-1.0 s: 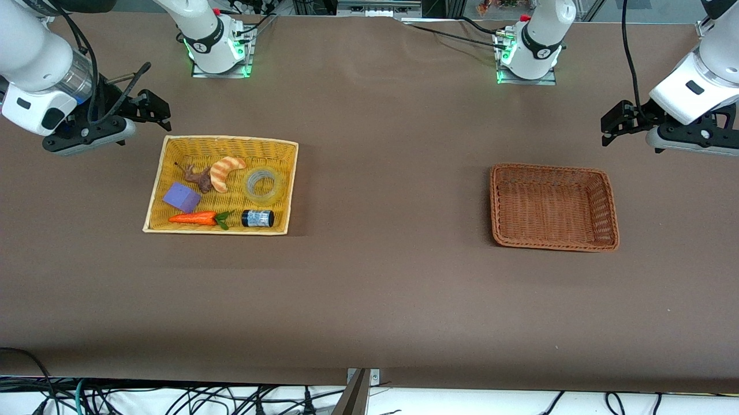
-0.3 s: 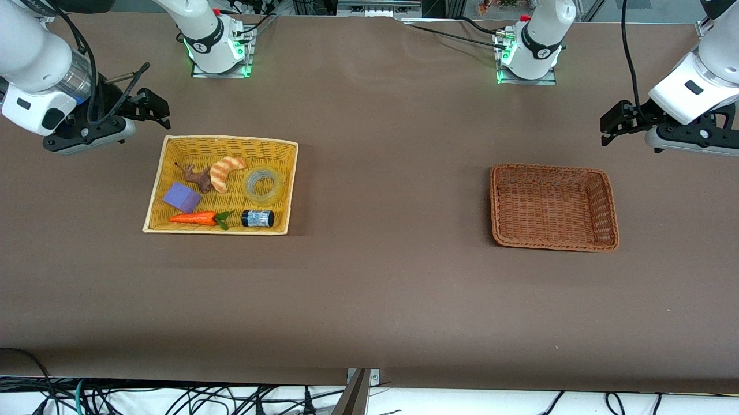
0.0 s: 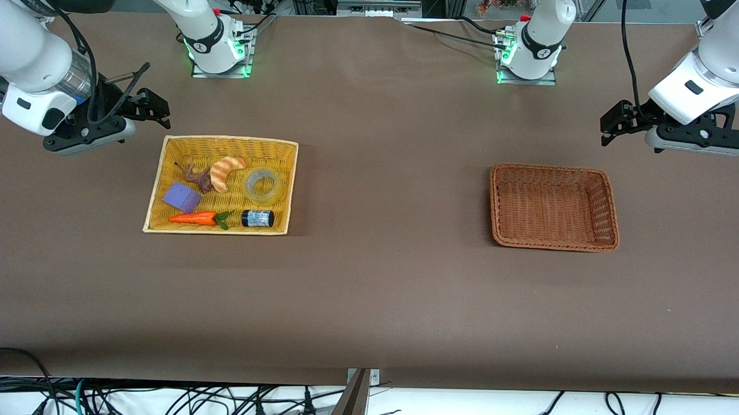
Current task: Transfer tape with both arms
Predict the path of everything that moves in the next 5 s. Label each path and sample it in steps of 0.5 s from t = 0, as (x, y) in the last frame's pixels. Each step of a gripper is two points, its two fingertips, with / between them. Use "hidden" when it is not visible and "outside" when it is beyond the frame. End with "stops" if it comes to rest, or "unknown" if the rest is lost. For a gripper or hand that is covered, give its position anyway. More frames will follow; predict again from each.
yellow tape roll: (263, 184) (263, 184) (263, 184) (263, 184) (263, 184) (263, 184) (263, 184) (263, 184) (264, 184) (271, 179) (340, 156)
robot's right gripper: (125, 139)/(167, 126) (125, 138)/(167, 126) (125, 138)/(167, 125) (126, 138)/(168, 125) (128, 137)/(169, 125) (166, 152)/(204, 141) (210, 176)/(242, 168) (228, 191)/(256, 184) (243, 190)/(255, 187) (243, 181)/(250, 179) (322, 157)/(329, 156)

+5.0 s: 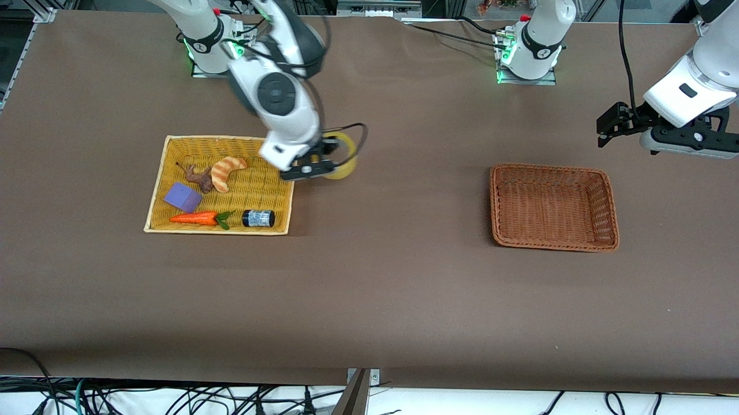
yellow tape roll: (336, 156) (377, 161) (418, 167) (420, 167) (420, 167) (420, 167) (420, 167) (446, 170) (527, 200) (527, 210) (525, 211)
robot's left gripper: (601, 143)/(649, 150) (586, 153)/(630, 160) (577, 158)/(619, 165) (534, 162)/(572, 173) (463, 168)/(493, 179) (418, 158)/(445, 169) (427, 170)/(439, 175) (455, 173)/(463, 176) (550, 204)/(558, 207) (535, 210)/(547, 216) (555, 193)/(593, 206)
robot's right gripper: (310, 158)/(318, 157) (393, 155)/(400, 155) (400, 164)/(411, 165) (362, 175)/(395, 178) (244, 172)/(282, 167) (149, 159)/(188, 146) (138, 160)/(175, 147) stops

